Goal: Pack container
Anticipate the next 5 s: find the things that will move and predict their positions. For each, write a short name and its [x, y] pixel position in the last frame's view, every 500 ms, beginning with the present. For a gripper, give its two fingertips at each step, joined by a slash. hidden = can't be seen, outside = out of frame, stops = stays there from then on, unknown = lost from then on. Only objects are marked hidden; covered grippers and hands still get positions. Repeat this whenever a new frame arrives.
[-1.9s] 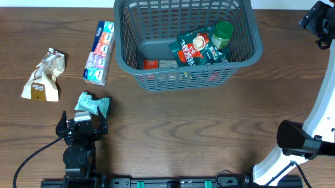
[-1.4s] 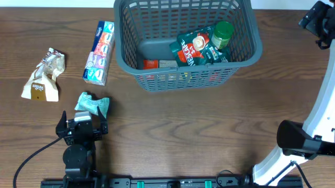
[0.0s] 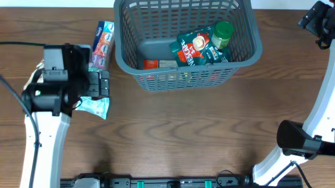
small teal packet: [93, 104] [93, 104] [93, 104] [90, 105] [87, 106] [85, 107] [85, 107] [85, 108] [83, 87] [64, 41] [105, 7]
left gripper: [60, 85]/[103, 85] [68, 97]/[101, 81] [83, 111]/[106, 89] [83, 114]/[104, 91] [84, 118]/[101, 93] [83, 117]/[97, 96] [82, 115]/[92, 99] [82, 112]/[86, 102] [79, 92]/[83, 83] [60, 47]/[64, 39] [97, 15]/[99, 6]

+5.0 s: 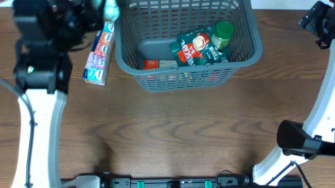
small teal packet: [105, 7] [153, 16] [162, 39] [164, 49] stops
multicolour tissue multipack: [99, 53] [99, 53] hidden [99, 53] [99, 53] [99, 53] [99, 53] [99, 53] [99, 53] [99, 53] [91, 37]
left gripper: [97, 15]/[99, 6] [149, 19]/[150, 9] [143, 26]/[165, 23] [132, 24]/[164, 23] [94, 31]/[128, 31] [55, 40]/[91, 40] [66, 48]/[96, 51] [78, 48]/[107, 53] [81, 49]/[109, 53] [86, 55]/[112, 60] [77, 41]/[101, 46]

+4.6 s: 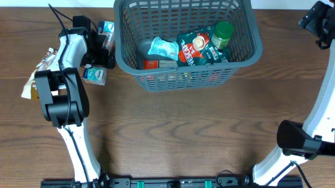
multicolour tissue multipack: [99, 53] [89, 33] [78, 13] [108, 9] [170, 18] [191, 37] [192, 47] [194, 59] stops
left gripper: [87, 56]/[112, 62] [75, 37]/[98, 41] [63, 18]/[84, 21] [92, 9]/[107, 19] [153, 20]/[162, 35] [170, 38]/[178, 54] [165, 32]/[177, 51] [129, 21]/[152, 39] [57, 32]/[88, 36] [10, 51]/[43, 53] [22, 58]/[49, 63]

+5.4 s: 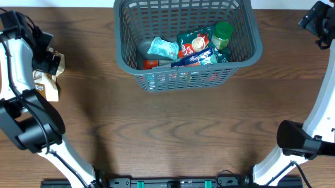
cream and brown snack pouch: [45, 76] [46, 76] [51, 76] [50, 76] [45, 63] [31, 31] [85, 14] [154, 10] [171, 25] [176, 42] [168, 47]
left gripper: [32, 62]/[57, 69] [36, 66]/[60, 74] [44, 70]/[59, 75] [47, 70]/[55, 73] [40, 59]/[49, 62] [23, 32]/[33, 34] [73, 16]/[81, 22] [141, 10]/[147, 17] [155, 17]/[167, 28] [156, 24]/[174, 41] [146, 20]/[168, 39]

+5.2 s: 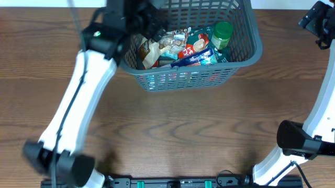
left gripper: [139, 16]/[161, 34] [89, 40]/[119, 50] [51, 59]/[87, 62] [57, 57]/[93, 61] [60, 55]/[97, 61] [46, 57]/[89, 61] [5, 65]/[64, 63] [2, 107]/[45, 90] [18, 114]/[60, 96] [45, 116]/[78, 99] [62, 122]/[86, 105]

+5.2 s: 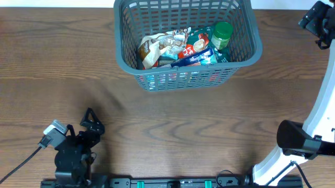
left gripper: [69, 125]/[90, 108] [76, 124]/[96, 108] [79, 119]/[98, 104] [79, 117]/[97, 102] [78, 113]/[96, 100] [77, 111]/[97, 99] [76, 111]/[98, 100] [74, 110]/[99, 100] [73, 110]/[100, 101] [72, 109]/[102, 102] [71, 108]/[103, 103]

